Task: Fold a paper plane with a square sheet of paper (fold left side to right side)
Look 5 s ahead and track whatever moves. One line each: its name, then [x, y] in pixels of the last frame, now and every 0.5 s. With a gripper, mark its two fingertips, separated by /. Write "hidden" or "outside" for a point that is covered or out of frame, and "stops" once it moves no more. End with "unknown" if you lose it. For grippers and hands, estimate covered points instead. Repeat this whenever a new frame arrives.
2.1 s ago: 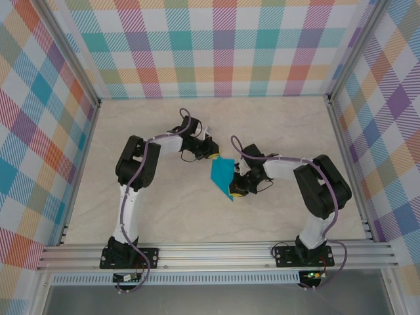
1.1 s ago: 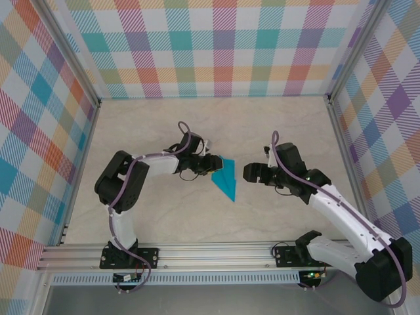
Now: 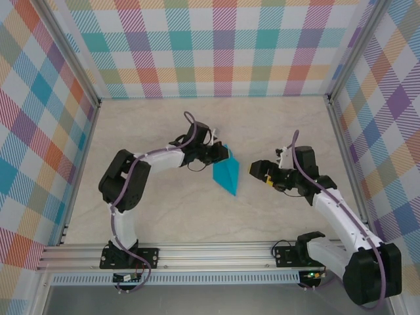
teal folded paper: [226, 170] [229, 152] [231, 139] [231, 143] [230, 147] hidden [228, 181] stops
robot's left gripper: [229, 157]/[230, 157] [227, 122]/[228, 122] [231, 122]/[231, 122] [227, 131]/[232, 128] [176, 132]/[190, 131] [134, 142]/[152, 138] [129, 145]/[148, 140] [131, 145]/[151, 140] [171, 160]/[187, 152] [211, 172]/[222, 167] [222, 169]/[223, 168]
robot's right gripper: [248, 171]/[262, 179] [240, 163]/[245, 171] [231, 155]/[234, 160] [234, 156]/[235, 157] [227, 170]/[230, 170] [233, 179]/[233, 179] [235, 182]/[235, 181] [224, 197]/[229, 184] [232, 189]/[253, 176] [249, 175]/[264, 180] [242, 176]/[255, 182]

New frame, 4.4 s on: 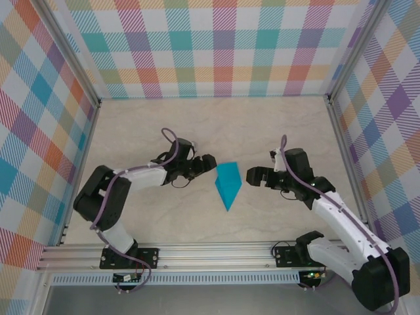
robot's left gripper: [203, 171]/[216, 165] [220, 170]/[224, 168] [222, 170]/[222, 170] [222, 169]/[222, 169] [222, 169]/[222, 169] [221, 167]/[221, 167] [205, 164]/[216, 163] [215, 192]/[227, 200] [222, 196]/[233, 204] [220, 199]/[226, 203] [222, 200]/[225, 203]
robot's right gripper: [247, 176]/[265, 177] [244, 176]/[257, 182] [239, 171]/[250, 176] [234, 169]/[243, 174] [230, 170]/[235, 174] [233, 174]/[235, 175] [236, 174]/[236, 174] [232, 174]/[232, 174] [232, 177]/[232, 177] stops

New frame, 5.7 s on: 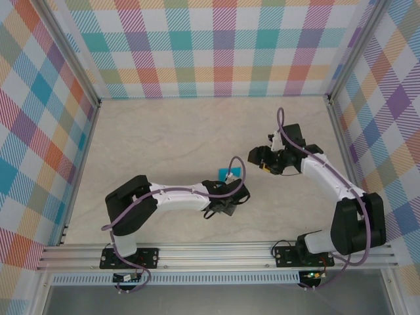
robot's left gripper: [225, 200]/[226, 200] [226, 195]/[226, 195] [226, 194]/[226, 194] [226, 192]/[226, 192] [225, 193]/[225, 193] [225, 194]/[226, 193] [224, 193]/[228, 192] [213, 182]/[219, 178] [215, 182]/[220, 179] [220, 178]/[221, 177] [221, 177]/[221, 177]
robot's right gripper: [248, 160]/[259, 166] [246, 179]/[257, 185] [235, 177]/[244, 182] [229, 177]/[237, 181] [226, 176]/[233, 180] [226, 177]/[233, 180] [226, 177]/[233, 181] [226, 177]/[233, 181] [226, 177]/[233, 181] [226, 177]/[234, 181] [227, 174]/[236, 179]

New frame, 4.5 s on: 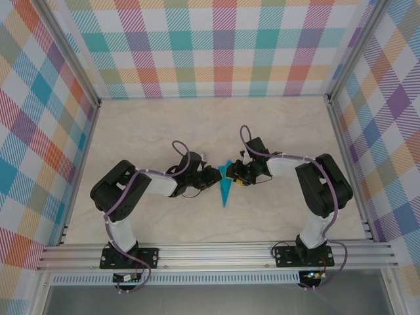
robot's right gripper: [226, 177]/[234, 181] [226, 175]/[235, 179] [224, 155]/[236, 164] [221, 156]/[232, 165] [219, 158]/[232, 166] [219, 158]/[232, 166] [219, 158]/[232, 167] [224, 151]/[236, 157] [226, 169]/[227, 170] [225, 171]/[226, 171] [225, 173]/[226, 173]

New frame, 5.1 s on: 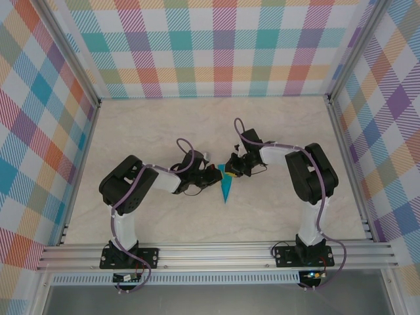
robot's left gripper: [222, 177]/[222, 177] [215, 178]/[219, 177] [226, 186]/[228, 185] [228, 189]/[230, 189] [228, 192]/[230, 191] stops
robot's right gripper: [225, 173]/[226, 174] [225, 174]/[226, 174] [225, 174]/[226, 174] [225, 174]/[226, 174] [225, 174]/[226, 174] [226, 173]/[226, 173] [231, 173]/[231, 173] [227, 180]/[227, 180] [225, 177]/[225, 177] [227, 173]/[227, 173] [233, 158]/[233, 158]

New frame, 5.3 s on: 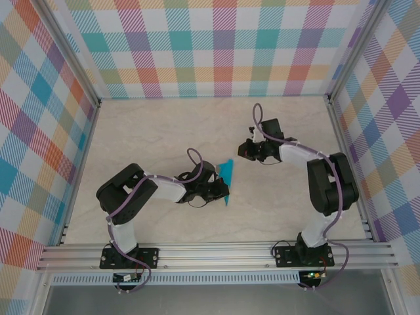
robot's left gripper: [229, 193]/[229, 193] [228, 193]/[228, 193] [228, 191]/[228, 191] [233, 196]/[233, 196] [230, 199]/[230, 199] [230, 199]/[230, 199] [231, 201]/[231, 201] [230, 203]/[230, 203] [227, 215]/[227, 215] [229, 187]/[229, 187] [230, 197]/[230, 197]
robot's right gripper: [237, 154]/[237, 154] [224, 175]/[224, 175] stops

